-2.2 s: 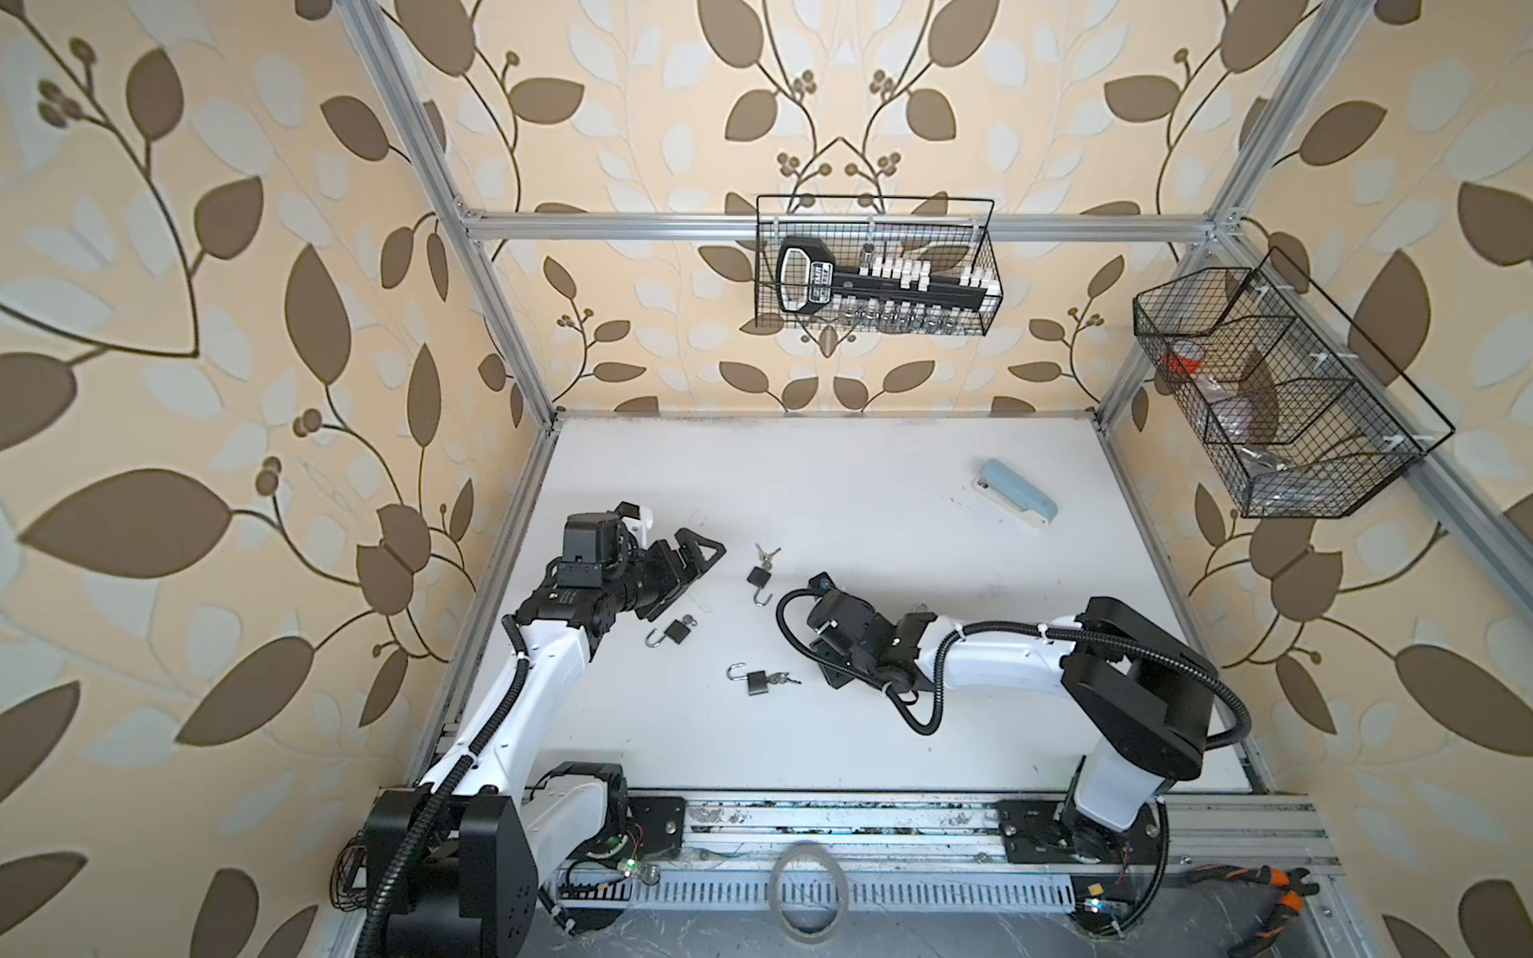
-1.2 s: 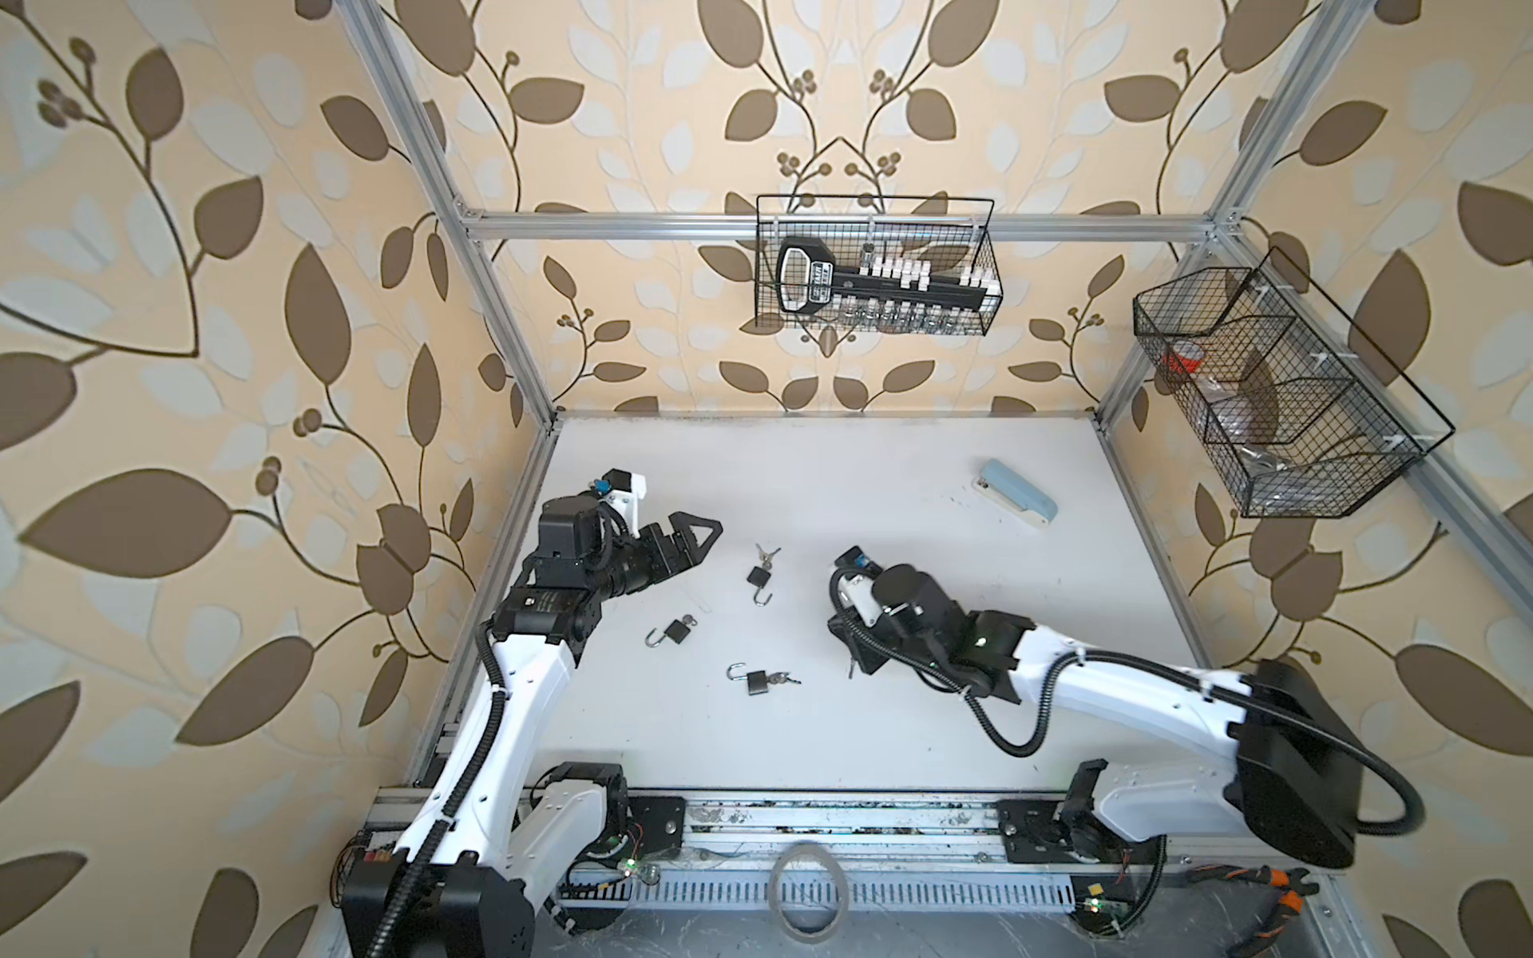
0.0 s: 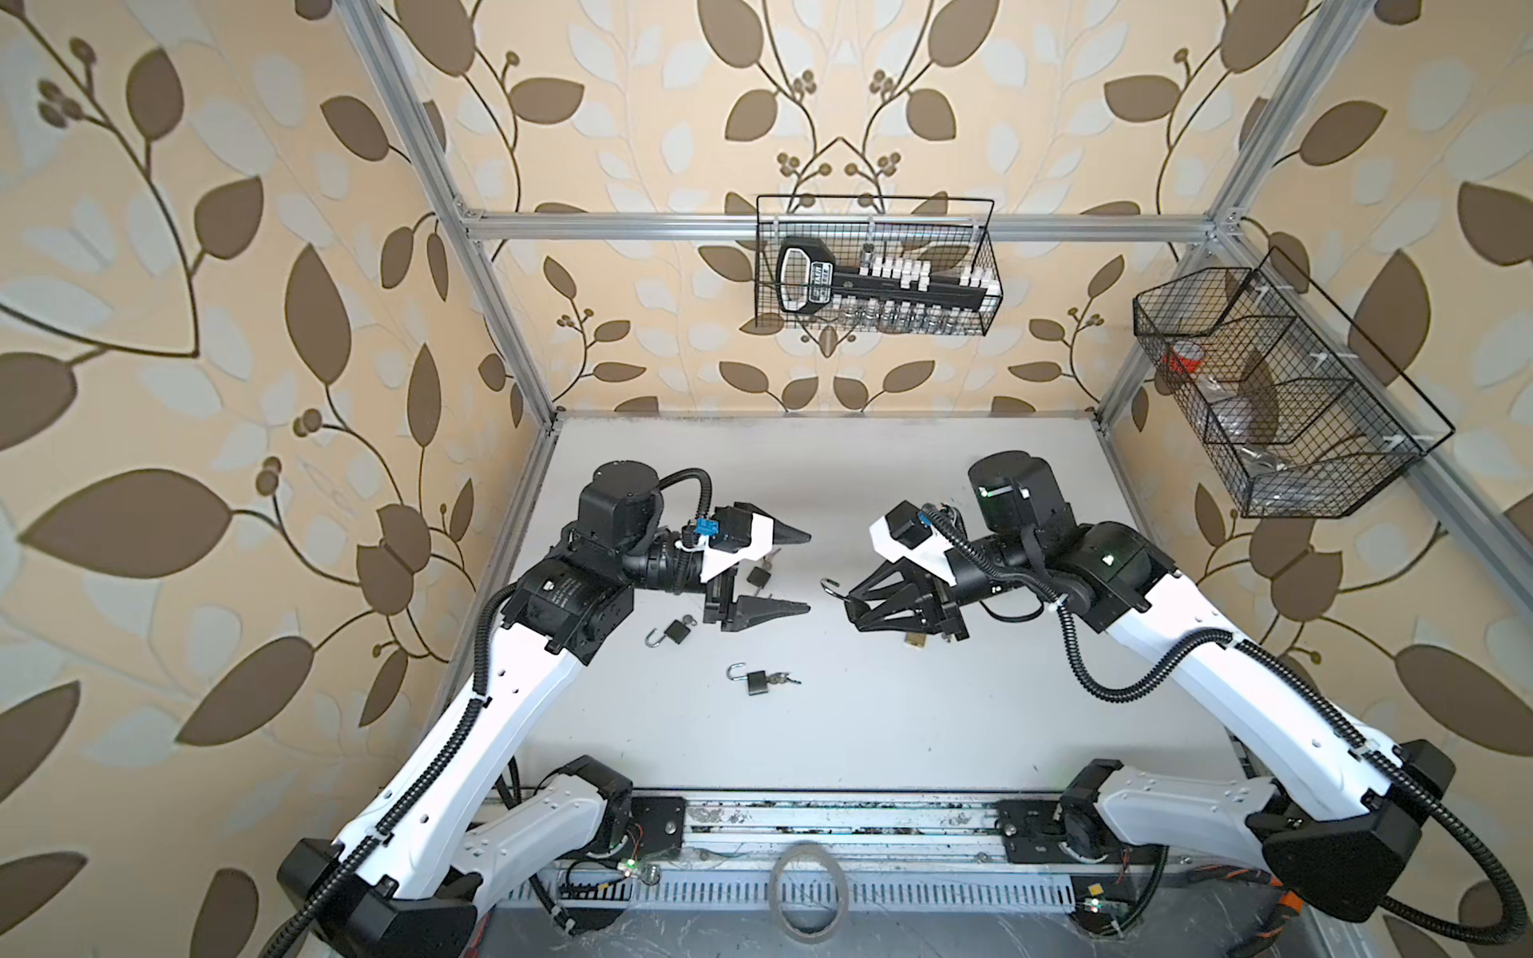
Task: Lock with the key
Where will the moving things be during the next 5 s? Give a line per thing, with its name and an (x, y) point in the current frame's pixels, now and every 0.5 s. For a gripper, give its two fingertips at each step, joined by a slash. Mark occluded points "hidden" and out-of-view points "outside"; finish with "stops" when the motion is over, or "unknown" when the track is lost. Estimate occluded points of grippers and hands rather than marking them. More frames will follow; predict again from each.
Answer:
black padlock: (848, 601) (845, 601) (841, 594) (838, 593) (839, 594) (842, 594) (841, 582) (833, 528) (832, 498) (837, 506) (840, 512)
silver keys on a ring: hidden (878, 629) (868, 624) (864, 623) (867, 621) (867, 622) (871, 603) (859, 538) (858, 516) (870, 523) (870, 540)
robot's left gripper: (809, 541)/(808, 606) (829, 567)/(824, 610) (830, 583)/(826, 609) (829, 582)/(826, 605) (828, 580)/(826, 602) (827, 586)/(827, 588) (828, 571)/(828, 574) (814, 513)/(815, 515) (813, 488)/(814, 489) stops
robot's right gripper: (857, 621)/(853, 600) (855, 620)/(850, 600) (850, 608)/(845, 588) (849, 606)/(845, 587) (849, 610)/(845, 591) (850, 611)/(847, 591) (858, 596)/(859, 551) (878, 553)/(890, 516) (860, 542)/(864, 496) (852, 542)/(853, 504) (851, 525)/(851, 516)

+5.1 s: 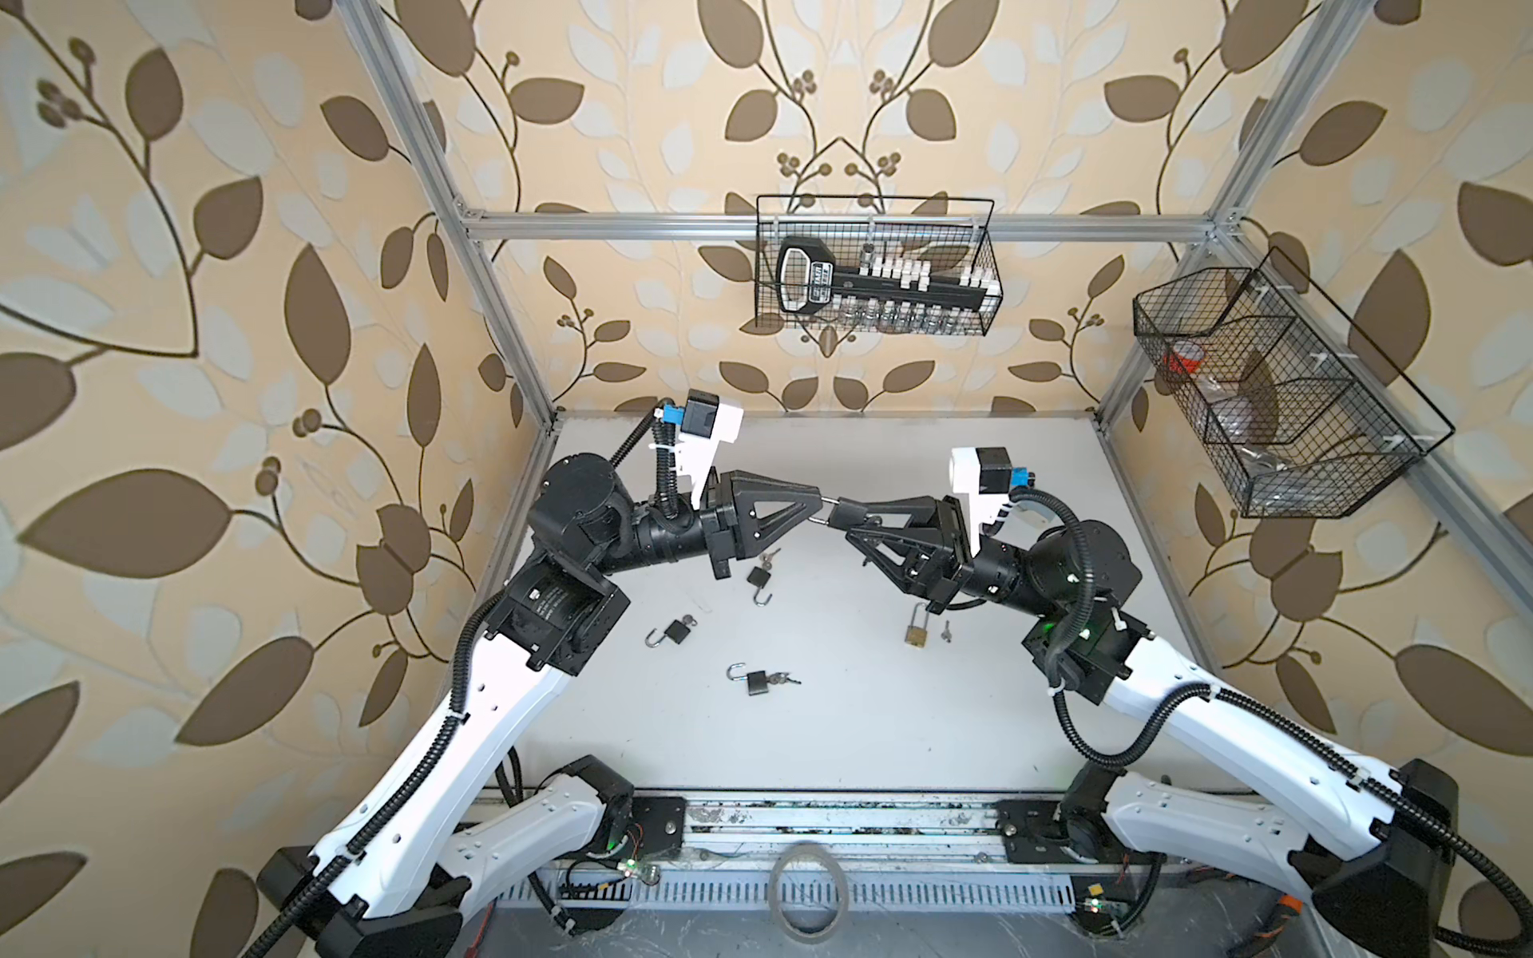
black padlock: (841, 513) (839, 515) (836, 519) (833, 522) (848, 529) (862, 545) (863, 574) (856, 572) (855, 571) (855, 570) (815, 547)
silver keys on a ring: (870, 544) (869, 547) (868, 551) (867, 556) (879, 557) (887, 569) (885, 597) (885, 594) (880, 586) (883, 581) (892, 568)
robot's left gripper: (819, 496)/(819, 497) (819, 496)/(819, 498) (819, 500)/(819, 502) (816, 506)/(816, 508) (832, 507)/(833, 509) (860, 542)/(861, 544) (850, 555)/(850, 557) (847, 555)/(848, 557) (845, 555)/(845, 558) (844, 552)/(845, 554) (791, 530)/(793, 532)
robot's right gripper: (850, 530)/(850, 511) (851, 527)/(851, 512) (851, 524)/(851, 517) (841, 530)/(840, 523) (841, 526)/(840, 519) (856, 578)/(854, 513) (901, 576)/(907, 542) (891, 580)/(891, 557) (885, 574)/(885, 563) (886, 571)/(886, 570) (904, 563)/(904, 562)

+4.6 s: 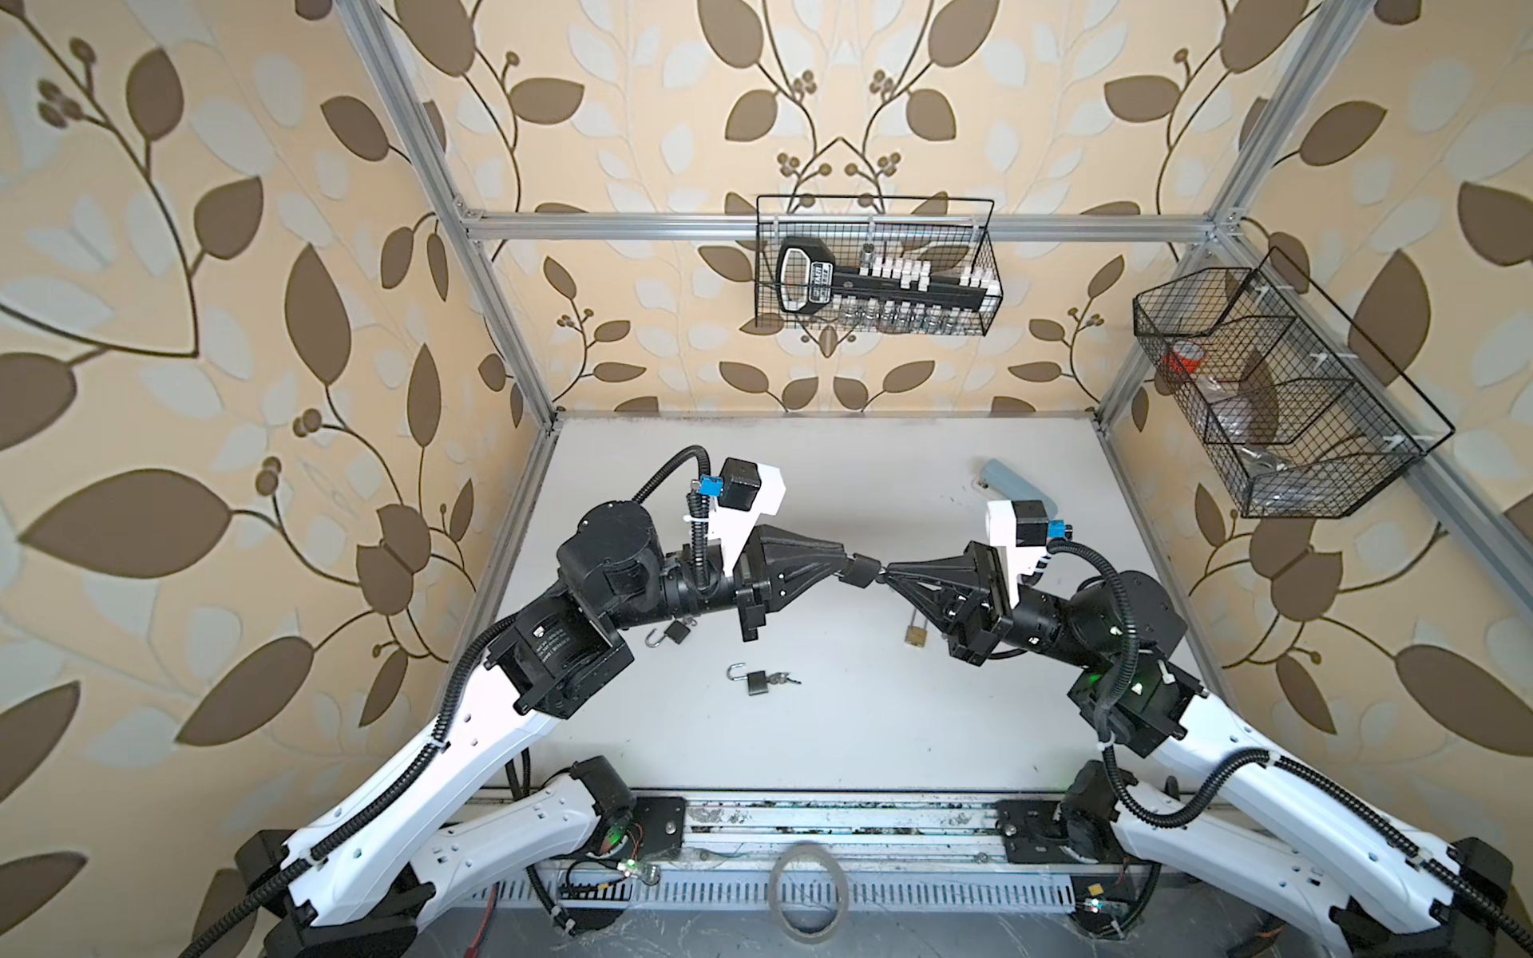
black padlock: (855, 570) (805, 541) (746, 528) (754, 545) (761, 554) (766, 563) (808, 579) (838, 588) stops
silver keys on a ring: (884, 580) (893, 565) (864, 628) (886, 638) (881, 643) (873, 644) stops
robot's left gripper: (841, 551)/(842, 553) (793, 528)/(794, 530) (745, 515)/(747, 515) (751, 533)/(752, 534) (757, 541)/(758, 542) (760, 550)/(762, 550) (801, 559)/(802, 559) (834, 568)/(835, 568) stops
robot's right gripper: (889, 571)/(889, 569) (902, 556)/(903, 555) (865, 629)/(866, 629) (891, 638)/(892, 638) (886, 644)/(887, 644) (866, 627)/(893, 638) (864, 613)/(903, 577) (838, 602)/(869, 558) (831, 598)/(853, 566) (826, 595)/(842, 571) (829, 590)/(841, 573)

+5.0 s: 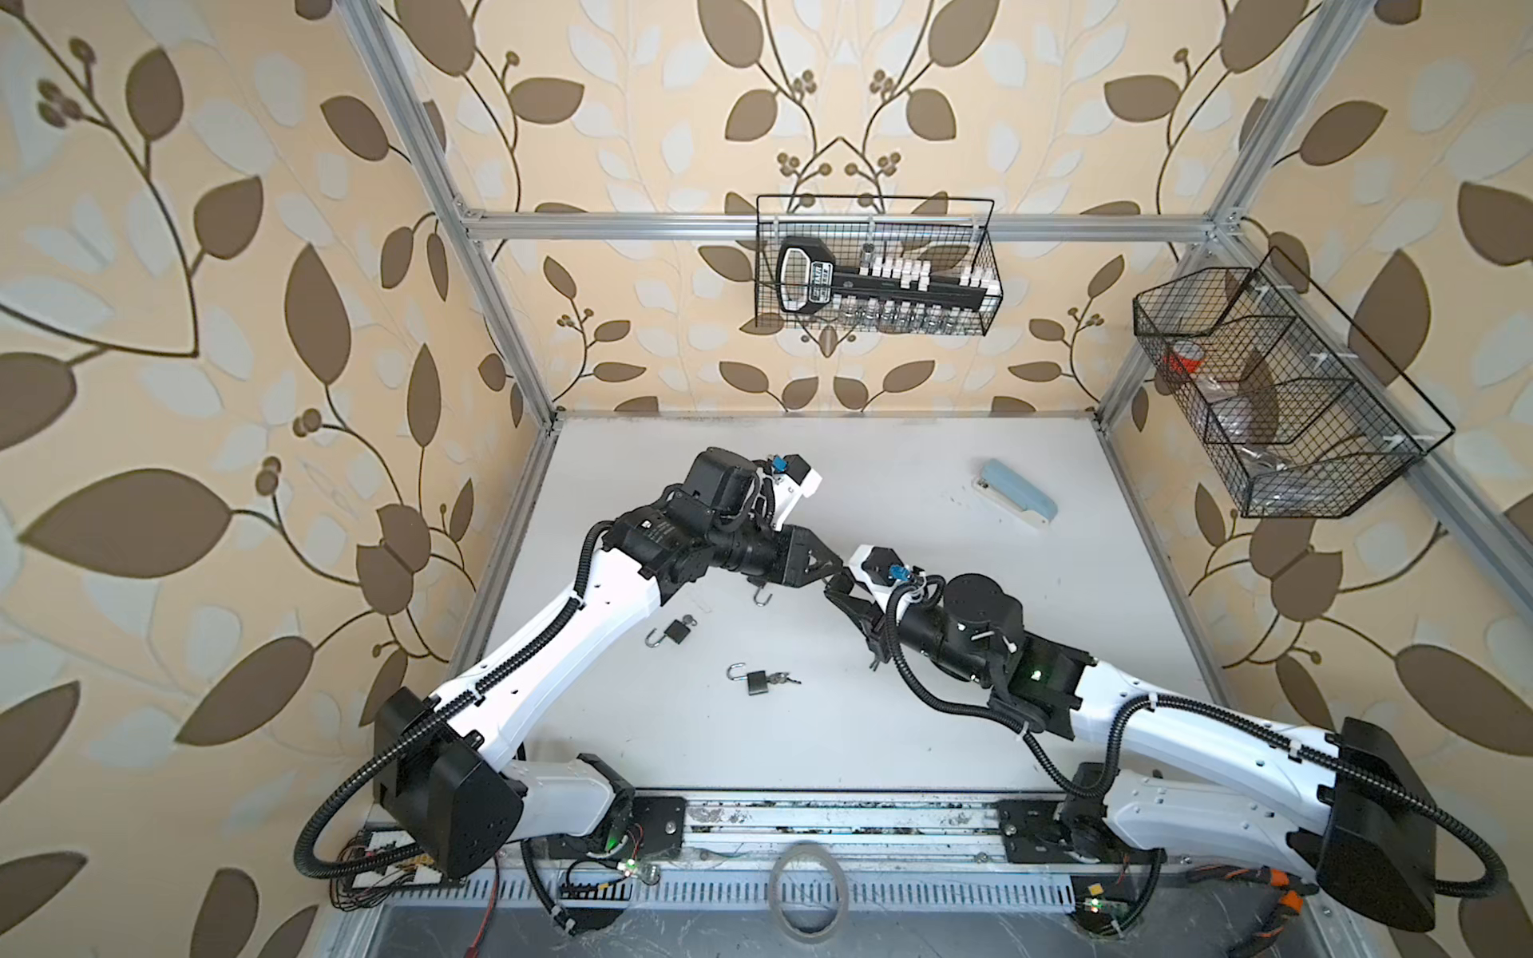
black padlock: (838, 582) (829, 642) hidden hidden hidden hidden hidden hidden hidden hidden hidden
robot's left gripper: (828, 563)/(840, 565) (695, 541)/(747, 527) (688, 556)/(740, 539) (688, 556)/(740, 539) (689, 557)/(740, 540) (687, 557)/(737, 537) (639, 584)/(669, 542) (627, 591)/(653, 545) (630, 592)/(656, 545) (631, 587)/(656, 541) (622, 558)/(656, 519)
robot's right gripper: (829, 590)/(841, 573) (825, 644)/(840, 636) (841, 648)/(858, 644) (845, 652)/(862, 648) (845, 652)/(863, 647) (837, 639)/(866, 630) (794, 701)/(804, 645) (760, 706)/(753, 658) (762, 706)/(756, 668) (757, 695)/(753, 669) (765, 682)/(764, 663)

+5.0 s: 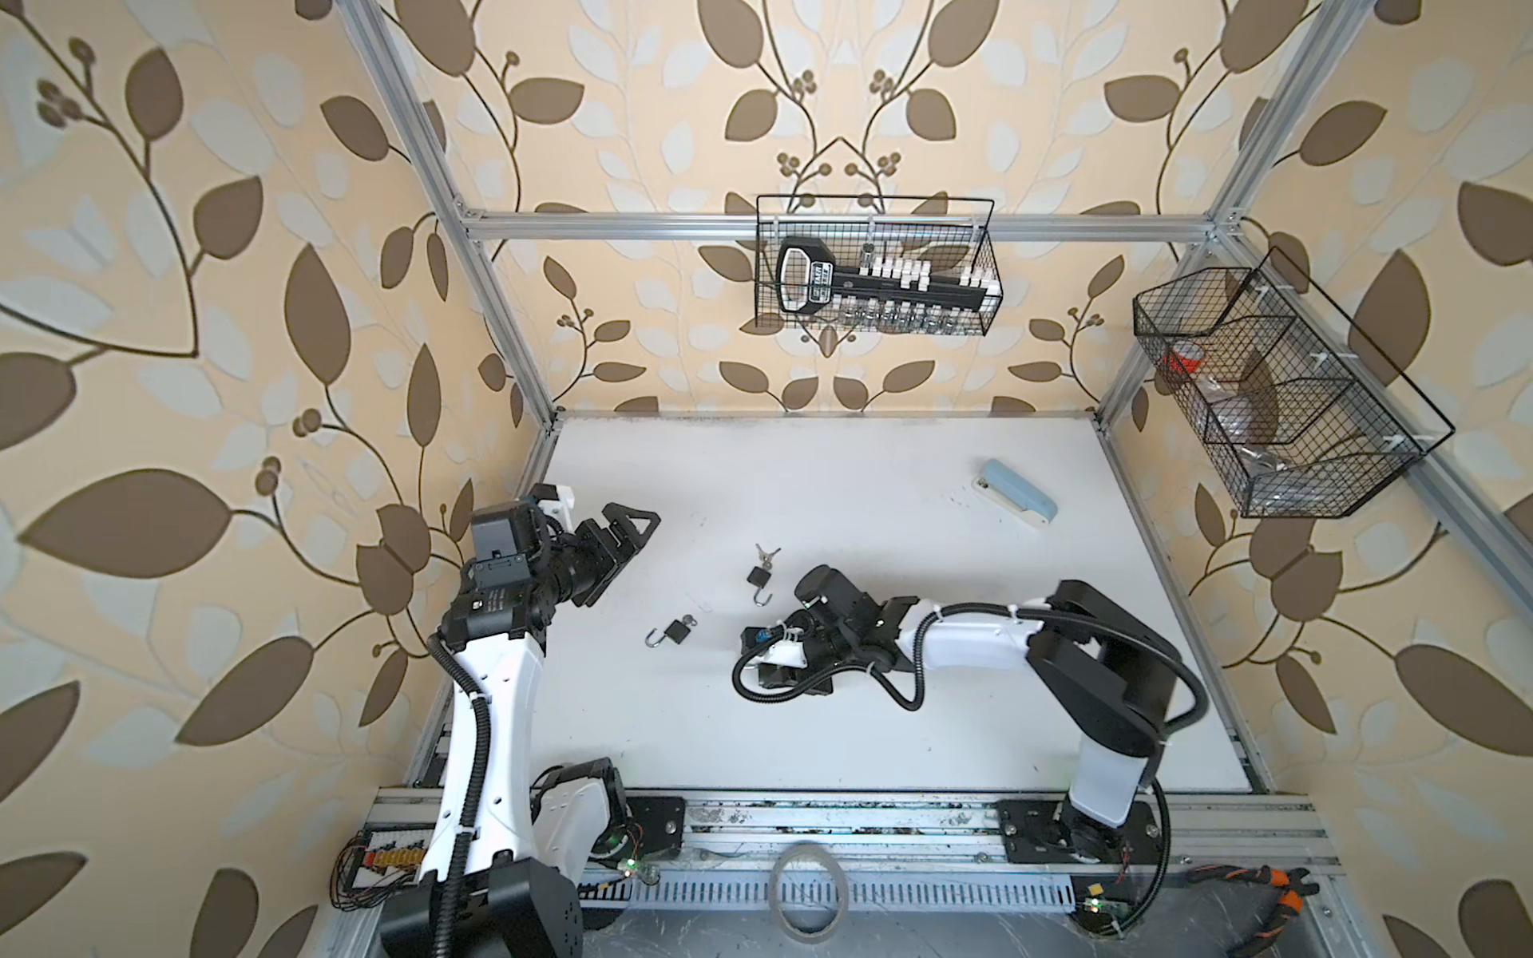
black padlock with keys: (769, 671) (829, 541) (853, 563) (850, 582) (846, 587) (846, 587) (846, 582) (847, 578) (848, 572) (849, 566) (850, 559)
robot's left gripper: (622, 558)/(656, 519) (687, 497)/(730, 509) (787, 523)/(797, 608) (822, 540)/(821, 590) (825, 556)/(824, 586) (824, 565)/(824, 579) (827, 561)/(826, 582) (827, 562)/(826, 573) (827, 559)/(827, 562) stops
robot's right gripper: (765, 682)/(764, 663) (825, 559)/(832, 540) (858, 581)/(858, 560) (859, 601)/(855, 578) (853, 608)/(848, 585) (850, 604)/(847, 580) (848, 588)/(847, 566) (852, 585)/(853, 562) (852, 583)/(854, 546) (883, 579)/(890, 523) (866, 573)/(867, 541)

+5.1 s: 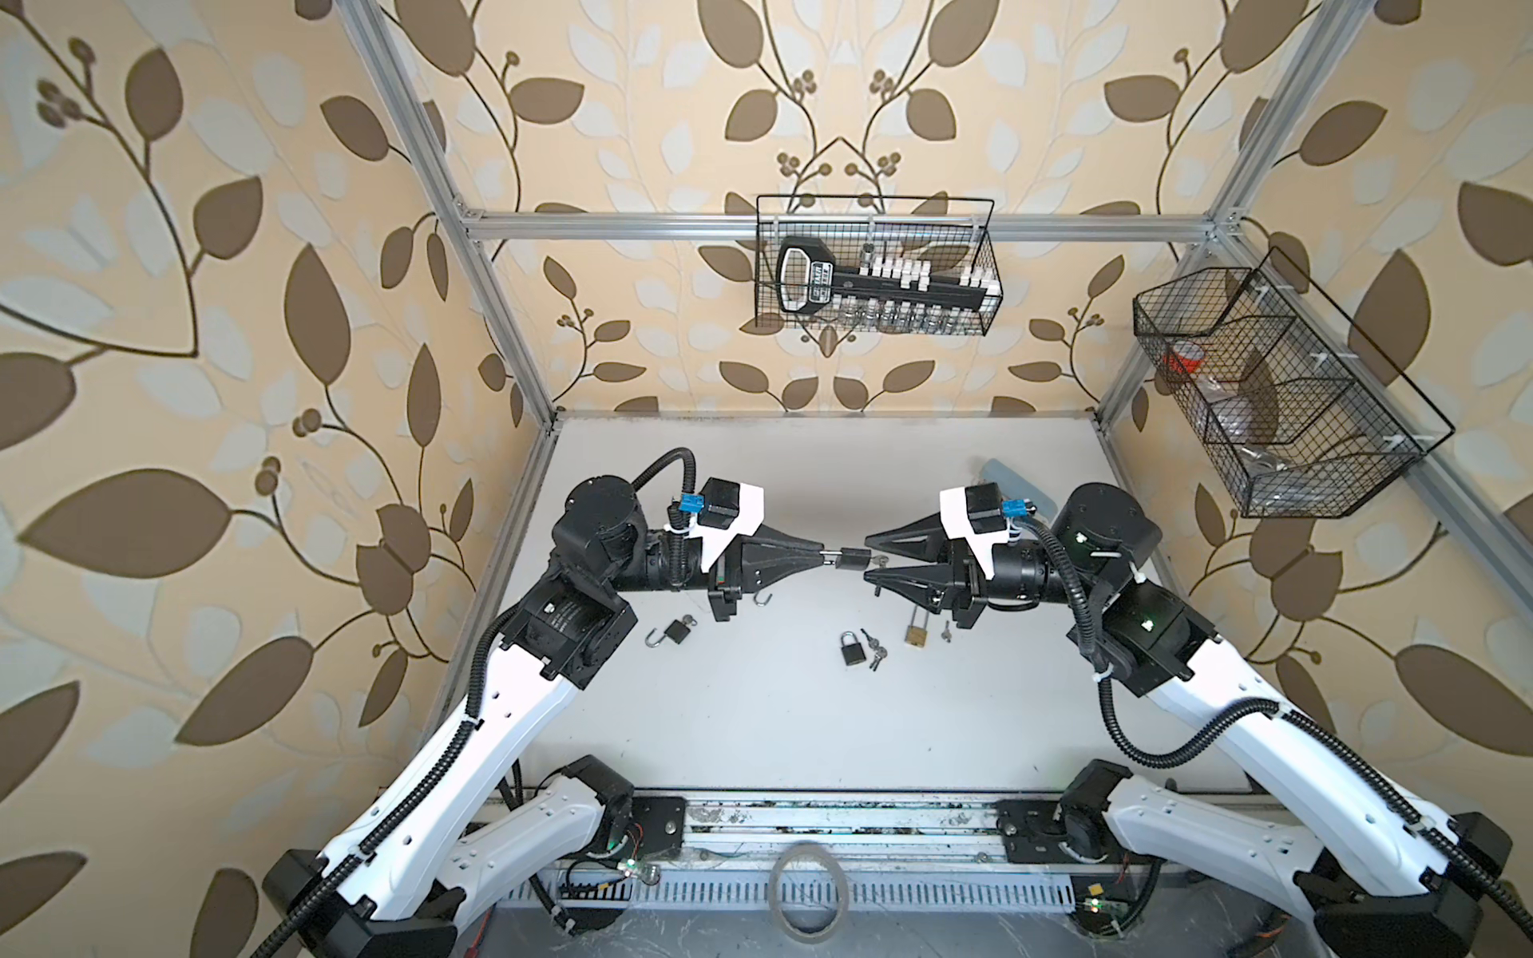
robot's left gripper: (822, 553)/(823, 556) (823, 555)/(823, 558) (822, 554)/(823, 557) (822, 554)/(822, 557) (820, 537)/(822, 584) (820, 550)/(821, 574) (821, 560)/(821, 563) (832, 557)/(832, 559) (850, 555)/(850, 611) (840, 555)/(845, 596) (841, 565)/(842, 571)
robot's right gripper: (866, 573)/(867, 543) (862, 567)/(862, 552) (857, 577)/(857, 542) (853, 570)/(852, 552) (859, 568)/(859, 559) (860, 570)/(860, 561) (857, 572)/(856, 563) (842, 568)/(842, 559) (839, 578)/(840, 569) stops

